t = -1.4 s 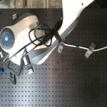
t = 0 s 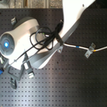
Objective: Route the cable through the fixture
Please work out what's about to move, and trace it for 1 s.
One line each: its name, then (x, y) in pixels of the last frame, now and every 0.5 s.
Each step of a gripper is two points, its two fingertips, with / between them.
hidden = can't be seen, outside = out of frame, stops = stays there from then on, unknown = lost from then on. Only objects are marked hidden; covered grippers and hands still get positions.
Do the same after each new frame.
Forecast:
robot's right gripper: (28, 49)/(29, 48) (24, 48)/(25, 47) (29, 53)/(29, 53)

